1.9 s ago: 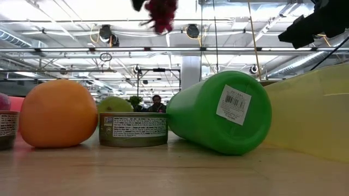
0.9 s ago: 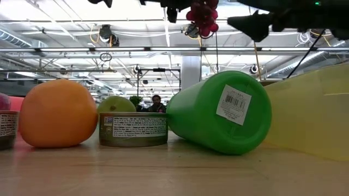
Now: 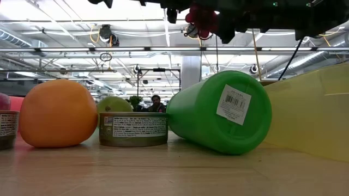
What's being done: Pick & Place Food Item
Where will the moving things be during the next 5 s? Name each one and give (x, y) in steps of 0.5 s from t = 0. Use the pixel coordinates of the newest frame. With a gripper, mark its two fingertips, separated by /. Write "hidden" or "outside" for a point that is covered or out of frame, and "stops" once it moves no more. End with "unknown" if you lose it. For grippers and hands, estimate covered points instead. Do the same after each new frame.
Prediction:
red grape bunch: (202, 16) (202, 15) (202, 13) (221, 46) hidden hidden hidden hidden hidden hidden hidden
yellow-green pear: (115, 113) (115, 113) (115, 113) (115, 113) (115, 113) (115, 113) (115, 113) (115, 113) (115, 113) (121, 113) (138, 113)
robot's left gripper: outside outside outside (188, 4)/outside (188, 5)/outside (188, 6)/outside (178, 27)/(182, 7) (127, 73)/(139, 61) (108, 89)/(127, 81) (108, 105)/(130, 98) (125, 111)/(146, 102)
robot's right gripper: (195, 10)/(192, 25) (194, 19)/(193, 23) (201, 21)/(201, 23) (228, 61)/(228, 61) (244, 93)/(245, 92) (242, 96)/(246, 94) (244, 57)/(242, 68) (250, 44)/(243, 58) (252, 50)/(244, 63) stops

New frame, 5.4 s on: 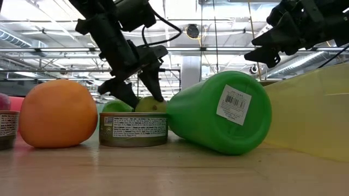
yellow-green pear: (152, 113) (152, 113) (151, 107) (176, 74) (207, 29) (216, 12) (215, 12) (216, 12) (216, 11) (217, 10) (219, 17)
robot's left gripper: (136, 114)/(155, 107) (139, 112)/(150, 109) (140, 107)/(149, 105) (167, 73)/(173, 69) (202, 15)/(204, 5) (204, 7)/outside (204, 8)/outside (204, 8)/outside (204, 7)/outside (204, 9)/outside (203, 12)/outside
robot's right gripper: (251, 48)/(244, 61) (251, 48)/(244, 61) (251, 48)/(244, 61) (251, 48)/(244, 61) (243, 44)/(237, 59) (242, 22)/(229, 44) (245, 8)/(229, 31) (241, 15)/(232, 27) (238, 20)/(234, 25) (242, 16)/(242, 16) (241, 14)/(241, 14)

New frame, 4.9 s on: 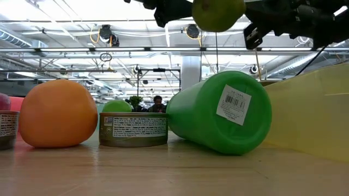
yellow-green pear: (218, 9) (222, 39) (233, 61) (243, 84) hidden hidden hidden hidden hidden hidden hidden
robot's left gripper: (204, 10)/outside (200, 15)/(207, 0) (199, 18)/(207, 4) (198, 22)/(205, 10) (197, 25)/(205, 12) (197, 25)/(204, 13) (196, 27)/(204, 13) (196, 27)/(205, 13) (179, 33)/(190, 22) (130, 75)/(139, 76) (119, 90)/(130, 83)
robot's right gripper: (240, 13)/(240, 13) (243, 24)/(243, 24) (244, 42)/(244, 42) (249, 71)/(249, 71) (255, 85)/(255, 85) (255, 94)/(255, 94) (256, 96)/(256, 96) (255, 94)/(256, 94) (245, 80)/(249, 80) (243, 56)/(245, 59) (243, 61)/(245, 64)

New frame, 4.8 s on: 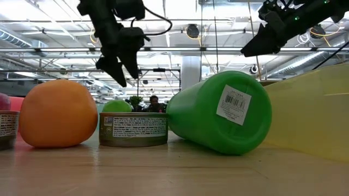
green lime: (117, 114) (117, 114) (109, 114) (101, 113) (97, 113) (99, 113) (101, 113) (111, 113) (122, 113) (124, 112) (139, 94)
robot's left gripper: (125, 87)/(136, 79) (122, 89)/(128, 85) (117, 108)/(120, 109) (108, 108)/(107, 110) (131, 89)/(132, 87) (85, 79)/(80, 76) (95, 88)/(111, 84) (85, 101)/(110, 106) (99, 111)/(119, 116) (108, 107)/(119, 113) (134, 87)/(127, 99)
robot's right gripper: (242, 57)/(244, 60) (244, 65)/(246, 68) (244, 65)/(246, 68) (244, 65)/(246, 68) (244, 65)/(246, 68) (244, 64)/(246, 68) (244, 64)/(245, 67) (244, 64)/(245, 67) (244, 64)/(245, 67) (244, 64)/(245, 67) (243, 61)/(244, 66)

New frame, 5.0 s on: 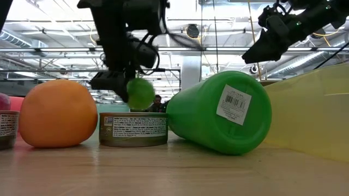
green lime: (139, 94) (164, 74) (188, 54) (194, 51) (195, 52) (199, 49) (216, 49) (225, 77) hidden hidden hidden
robot's left gripper: (134, 87)/(127, 99) (182, 48)/(175, 65) (189, 41)/(181, 60) (189, 42)/(182, 60) (190, 43)/(182, 61) (190, 40)/(187, 59) (191, 37)/(195, 54) (204, 62)/(209, 62) (207, 45)/(214, 39) (198, 27)/(204, 17) (199, 28)/(204, 18)
robot's right gripper: (243, 61)/(244, 66) (223, 32)/(220, 41) (208, 30)/(206, 38) (194, 36)/(194, 41) (194, 43)/(194, 43) (200, 38)/(200, 39) (215, 38)/(215, 38) (223, 67)/(223, 67) (220, 90)/(220, 90) (218, 100)/(218, 100) (217, 103)/(217, 103)

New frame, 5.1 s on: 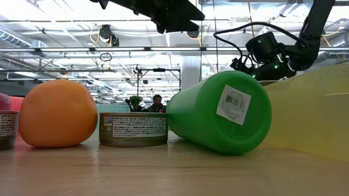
large orange fruit: (58, 113) (58, 113) (58, 113) (58, 113) (58, 113) (58, 113) (56, 112) (54, 111) (51, 111) (47, 111) (46, 111)
green plastic bottle: (220, 113) (220, 113) (220, 113) (220, 113) (220, 113) (220, 113) (225, 113) (230, 113) (231, 113) (229, 113) (227, 113)
robot's left gripper: (199, 28)/(204, 18) (198, 28)/(204, 18) (181, 24)/(184, 13) (137, 21)/(136, 5) (126, 17)/outside (134, 30)/(132, 2) (91, 63)/(82, 41) (83, 94)/(71, 85) (71, 97)/(56, 95) (63, 102)/(47, 103) (79, 95)/(73, 97)
robot's right gripper: (217, 103)/(218, 103) (215, 100)/(218, 101) (224, 71)/(227, 75) (280, 19)/(271, 29) (298, 22)/(285, 33) stops

